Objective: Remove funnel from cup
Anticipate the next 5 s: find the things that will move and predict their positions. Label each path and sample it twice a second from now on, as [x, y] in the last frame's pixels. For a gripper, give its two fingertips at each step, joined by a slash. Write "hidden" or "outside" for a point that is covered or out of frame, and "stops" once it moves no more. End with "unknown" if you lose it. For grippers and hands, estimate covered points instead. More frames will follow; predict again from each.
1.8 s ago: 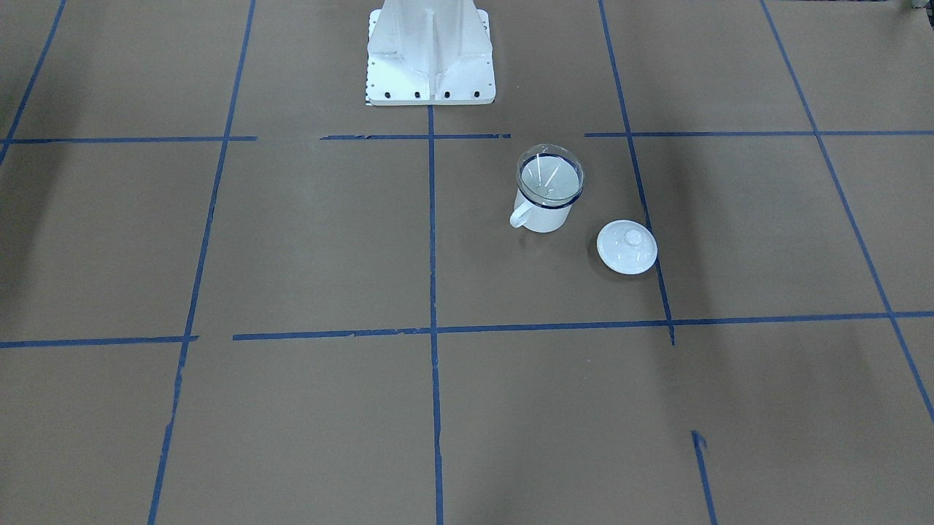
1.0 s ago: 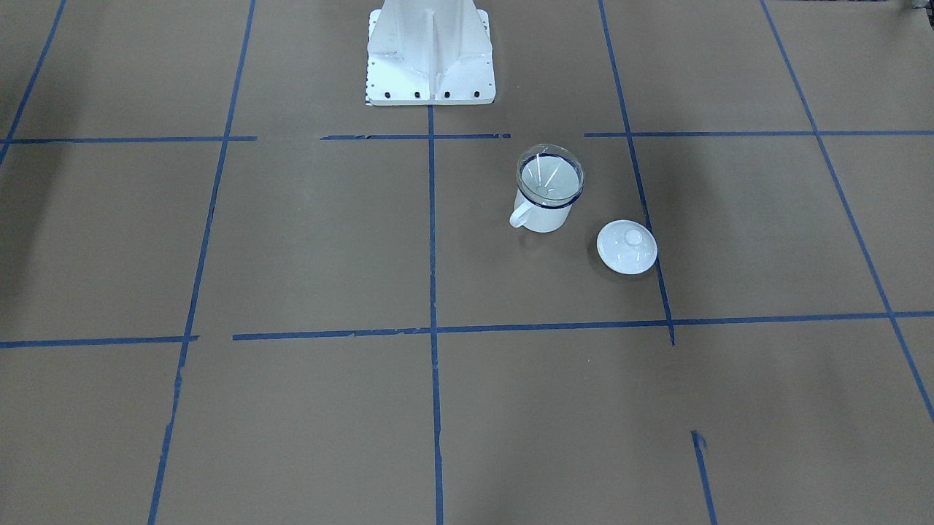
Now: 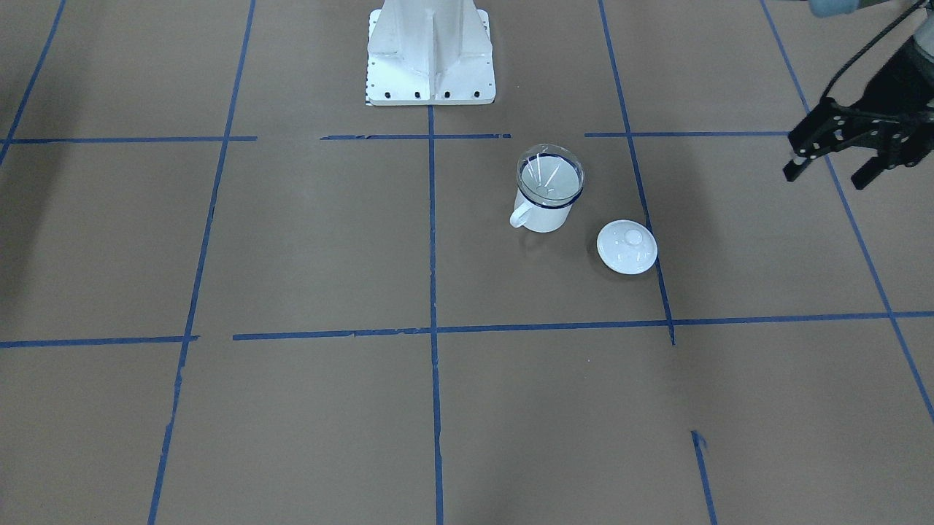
clear funnel: [550, 178] [550, 178] [550, 178] [550, 178] [550, 178] [550, 178] [560, 173] [624, 152] [647, 218] [638, 293] [600, 346]
robot's left gripper: [856, 186]/[792, 178] [708, 163]/[648, 156] [604, 149]/[547, 144] [563, 175]/[510, 174] [546, 180]/[496, 181] [530, 186]/[510, 187] [531, 169]/[524, 169] [588, 146]/[581, 147] [629, 188]/[623, 190] [632, 307]/[630, 311] [606, 352]/[606, 356]

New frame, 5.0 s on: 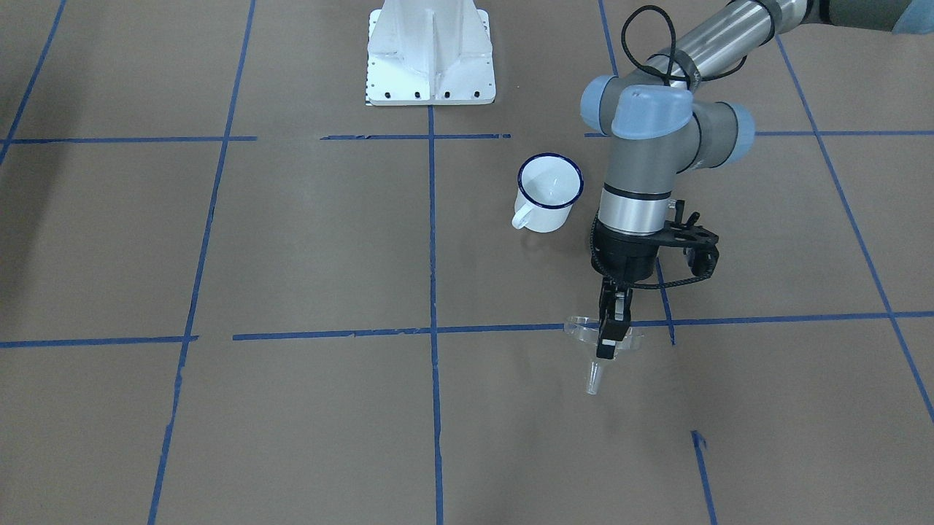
clear funnel: [600, 346] [587, 347] [591, 353] [597, 360] stops
robot's left gripper: [606, 352]/[606, 356] [589, 352]/[589, 355] [604, 364]/[605, 367] [611, 360]/[614, 376] [614, 345]/[610, 373] [624, 289]/[599, 311] [649, 253]/[602, 266] [670, 245]/[619, 249] [682, 246]/[633, 250] [678, 253]/[631, 257] [665, 250]/[623, 252]

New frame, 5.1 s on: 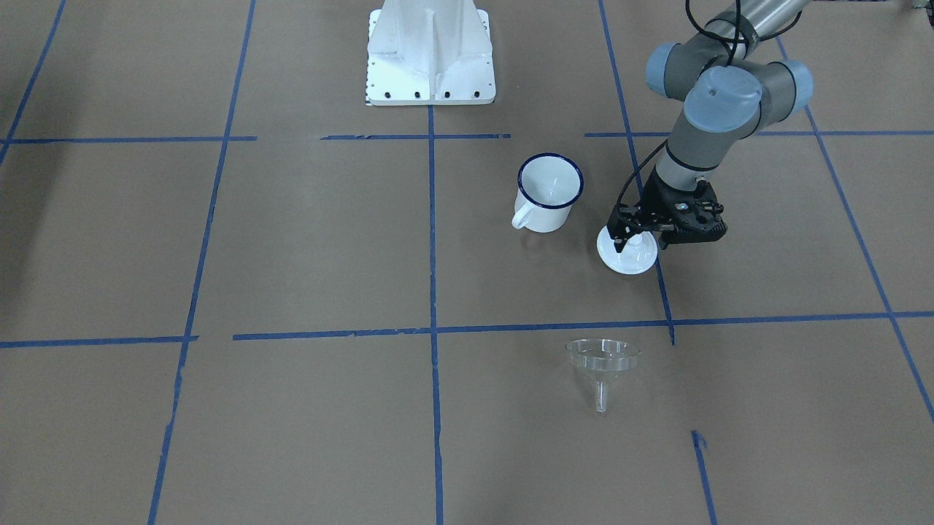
white round lid: [626, 246] [626, 246] [626, 246] [626, 246] [626, 246] [626, 243] [625, 237] [623, 204] [616, 175] [588, 173] [561, 171]
robot's left gripper: [660, 248]/[620, 250] [653, 246]/[620, 248] [648, 246]/[622, 248] [647, 246]/[623, 247] [647, 245]/[623, 246] [646, 244]/[623, 245] [641, 234]/[622, 235] [656, 193]/[636, 194] [626, 166]/[606, 168] [583, 167]/[564, 170] [571, 163]/[553, 167]

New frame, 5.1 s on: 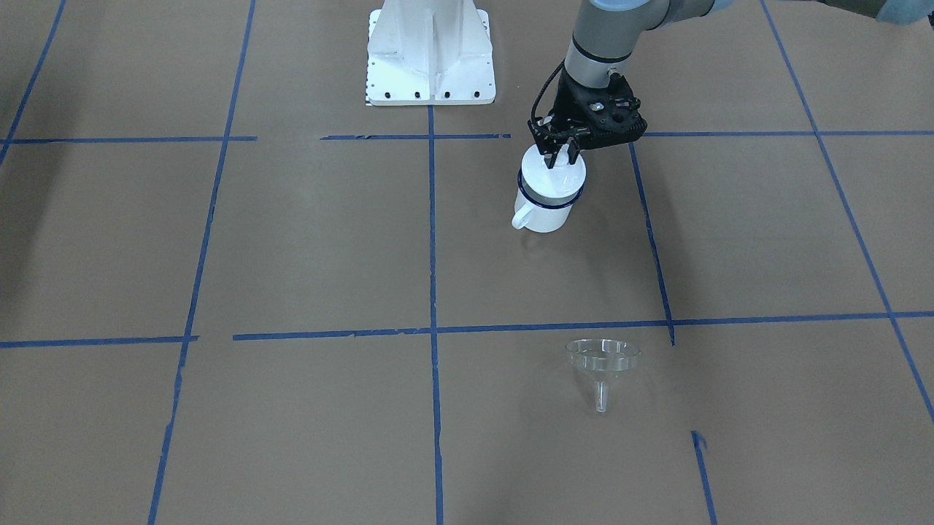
robot's left gripper: [569, 163]/[551, 166] [565, 166]/[547, 169] [582, 159]/[536, 168] [580, 156]/[530, 164] [553, 157]/[502, 163] [532, 174]/[481, 180] [531, 185]/[481, 191] [529, 182]/[479, 188] [528, 182]/[479, 188] [526, 177]/[476, 182] [545, 173]/[491, 175]

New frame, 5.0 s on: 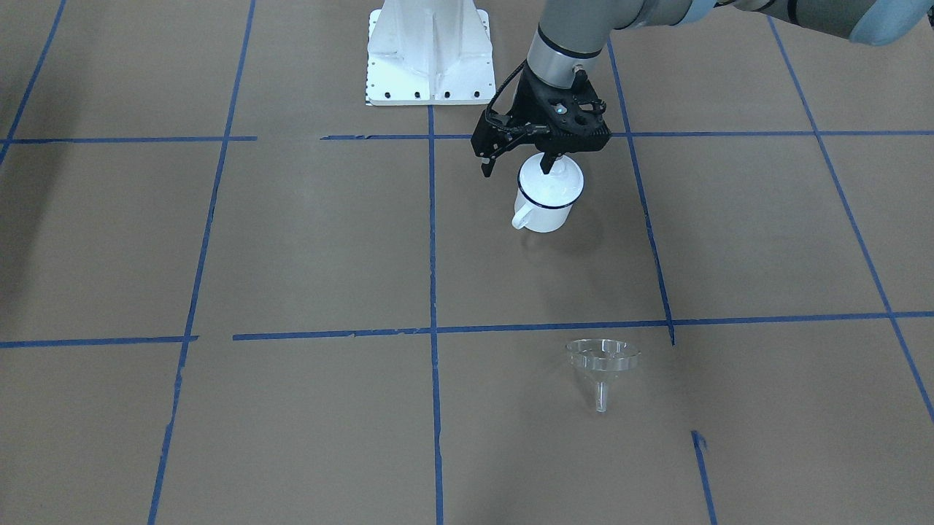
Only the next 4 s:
robot's left gripper: [545, 173]/[491, 175] [671, 219]/[610, 212] [869, 262]/[803, 252] outside outside outside stops

